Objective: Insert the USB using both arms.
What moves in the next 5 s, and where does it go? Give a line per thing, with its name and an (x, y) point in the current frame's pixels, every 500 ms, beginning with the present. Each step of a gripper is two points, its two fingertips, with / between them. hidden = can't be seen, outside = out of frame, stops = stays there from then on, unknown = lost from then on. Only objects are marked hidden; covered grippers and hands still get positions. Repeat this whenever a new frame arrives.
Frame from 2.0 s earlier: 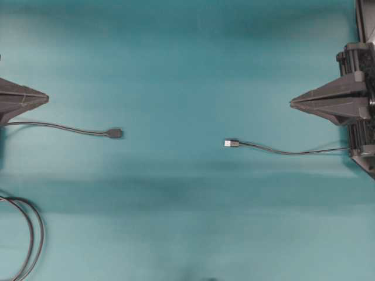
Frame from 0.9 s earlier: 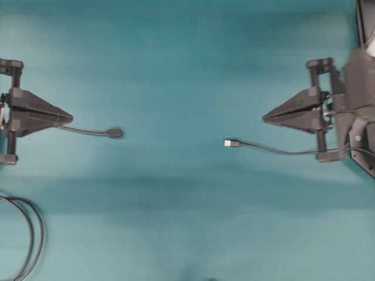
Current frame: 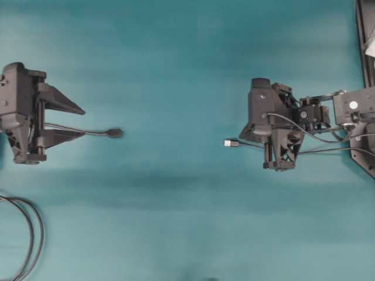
robot's left gripper: (84, 110)/(83, 139) (93, 111)/(91, 145) (98, 113)/(96, 146) (98, 112)/(96, 146) (97, 114)/(96, 144) (97, 114)/(96, 144) (100, 117)/(98, 146) (110, 120)/(109, 148) (111, 122)/(110, 148) (114, 122)/(114, 143) (110, 134)/(109, 142)
robot's right gripper: (242, 138)/(242, 135) (244, 149)/(244, 127) (236, 152)/(237, 130) (237, 152)/(239, 131) (237, 157)/(238, 137) (237, 156)/(238, 137) (237, 150)/(238, 141) stops

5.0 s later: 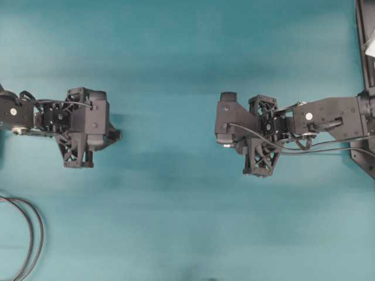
black female USB connector: (114, 135) (112, 136) (108, 133) (103, 124) (93, 123) (116, 132) (138, 122) (152, 121) (161, 125) (164, 134) (168, 134)
silver-tipped male USB plug: (232, 143) (232, 142) (234, 132) (235, 114) (234, 94) (237, 91) (217, 106) (206, 107) (200, 110) (199, 116) (197, 123)
robot's left gripper: (110, 134)/(109, 142) (110, 134)/(109, 143) (98, 133)/(99, 141) (99, 125)/(102, 132) (92, 122)/(93, 127) (117, 132)/(115, 133) (141, 123)/(140, 122) (153, 128)/(152, 127) (165, 126)/(163, 125) (169, 136)/(167, 135) (172, 137)/(171, 136)
robot's right gripper: (236, 151)/(236, 141) (231, 149)/(232, 139) (239, 135)/(238, 124) (241, 122)/(241, 110) (239, 105)/(241, 93) (243, 102)/(244, 91) (227, 114)/(225, 106) (209, 116)/(207, 109) (210, 119)/(208, 112) (208, 125)/(206, 119) (209, 132)/(206, 127)

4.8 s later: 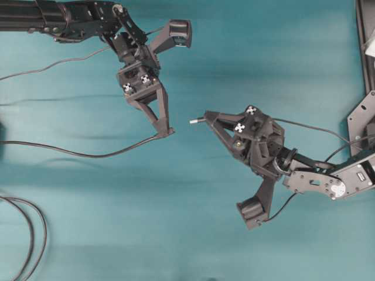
black female USB connector: (166, 133) (172, 134) (177, 134) (179, 133) (181, 132) (182, 135) (182, 138) (181, 140) (180, 141) (181, 141) (182, 138)
silver-tipped male USB plug: (198, 121) (197, 126) (196, 130) (196, 129) (196, 128) (195, 130) (194, 132) (192, 134) (191, 136) (191, 135) (192, 132)
robot's left gripper: (170, 136)/(168, 135) (176, 137)/(175, 137) (181, 137)/(180, 137) (185, 136)/(183, 136) (185, 135)/(184, 135) (188, 135)/(187, 135) (191, 139)/(190, 139) stops
robot's right gripper: (209, 127)/(207, 122) (208, 133)/(205, 128) (208, 135)/(205, 130) (207, 133)/(204, 127) (208, 133)/(205, 128) (208, 134)/(204, 129) (205, 137)/(201, 132) (200, 143)/(196, 138) (198, 145)/(194, 140) stops

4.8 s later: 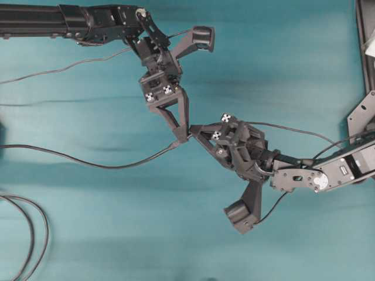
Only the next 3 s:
black female USB connector: (181, 140) (184, 134) (185, 131) (183, 135) (182, 140) (181, 144) (181, 143)
silver-tipped male USB plug: (191, 135) (194, 129) (195, 127) (195, 131) (195, 137) (193, 143) (193, 142)
robot's left gripper: (192, 139)/(191, 139) (194, 134)/(193, 134) (196, 130)/(195, 130) (186, 130)/(186, 132) (189, 144)/(189, 151) (185, 145)/(185, 153) (189, 136)/(190, 155)
robot's right gripper: (197, 145)/(192, 140) (200, 138)/(196, 133) (205, 139)/(196, 121) (223, 159)/(223, 131) (242, 134)/(262, 98) (245, 130)/(266, 95) (245, 129)/(266, 94)

